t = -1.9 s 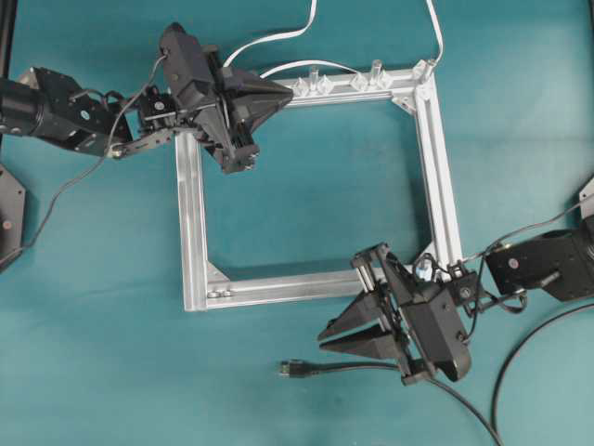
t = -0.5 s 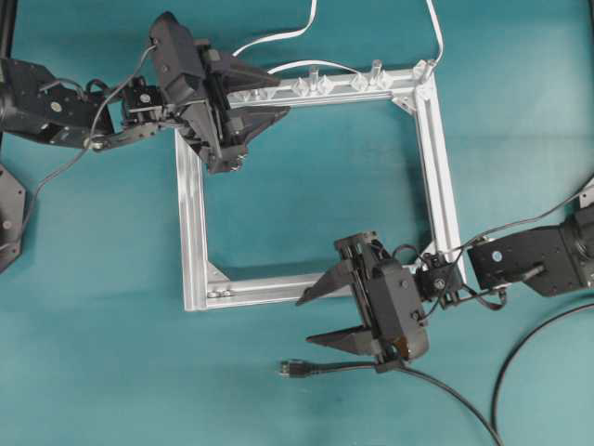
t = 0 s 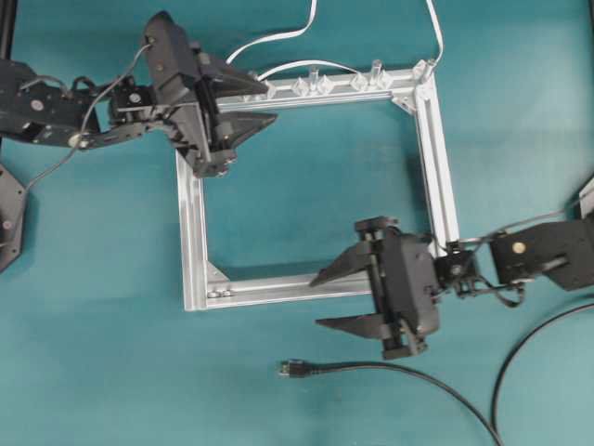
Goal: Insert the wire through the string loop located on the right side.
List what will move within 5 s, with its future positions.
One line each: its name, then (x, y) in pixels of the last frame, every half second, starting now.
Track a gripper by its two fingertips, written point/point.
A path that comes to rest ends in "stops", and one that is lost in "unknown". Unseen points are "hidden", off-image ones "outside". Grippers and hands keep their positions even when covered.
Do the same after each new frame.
black USB cable: (440, 381) (440, 381) (440, 381) (440, 381) (440, 381) (440, 381) (440, 381) (440, 380) (444, 377) (453, 375) (462, 374)
robot's left gripper: (263, 82)/(277, 122) (249, 85)/(263, 127) (236, 85)/(252, 131) (234, 86)/(249, 132) (233, 89)/(248, 134) (233, 93)/(248, 139) (235, 99)/(249, 145) (235, 103)/(248, 148) stops
robot's right gripper: (316, 329)/(309, 282) (322, 334)/(319, 285) (319, 348)/(318, 299) (320, 387)/(317, 339) (317, 387)/(314, 341) (316, 391)/(314, 346) (315, 391)/(313, 346) (312, 368)/(312, 361) (315, 360)/(315, 353) (319, 366)/(318, 359) (334, 373)/(333, 365)

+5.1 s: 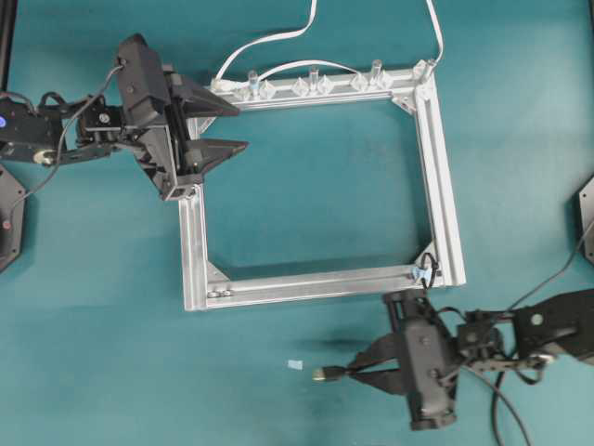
black USB cable: (464, 374) (489, 365) (513, 357) (522, 347) (526, 336) (529, 332) (532, 328) (533, 327) (533, 327) (531, 330) (529, 333)
robot's right gripper: (345, 375)/(344, 367) (402, 366)/(401, 358) (453, 352)/(451, 345) (483, 335)/(480, 328) (474, 295)/(472, 288) (487, 255)/(486, 249) (490, 255)/(488, 248) (490, 255)/(488, 248) (489, 256)/(488, 249) (463, 261)/(462, 255) (440, 275)/(438, 269)

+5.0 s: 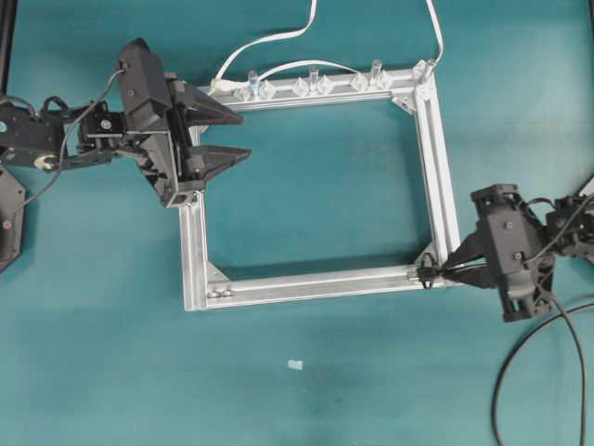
robot's left gripper: (238, 115)/(251, 160) (238, 115)/(251, 160) (241, 124)/(252, 170) (238, 213)/(238, 263) (236, 219)/(237, 267) (282, 230)/(284, 278) (380, 260)/(382, 308) (409, 264)/(412, 312) (411, 274)/(411, 293) stops
robot's right gripper: (441, 275)/(439, 269) (425, 277)/(424, 270) (424, 277)/(423, 270) (424, 277)/(423, 270) (423, 277)/(422, 270) (421, 276)/(420, 269) (421, 276)/(419, 269) (421, 275)/(420, 268) (422, 275)/(421, 268) (423, 269)/(423, 263) (428, 270)/(427, 261)

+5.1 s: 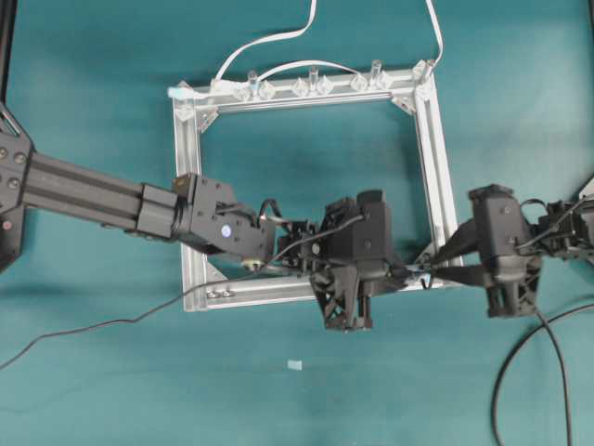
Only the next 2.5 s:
black USB cable: (517, 332) (504, 330) (475, 324) (454, 314) (436, 305) (433, 308)
robot's left gripper: (406, 273)/(406, 292) (378, 273)/(378, 293) (307, 261)/(306, 280) (224, 251)/(223, 270) (154, 255)/(152, 274) (154, 277)/(151, 296)
robot's right gripper: (432, 277)/(431, 255) (436, 292)/(431, 241) stops

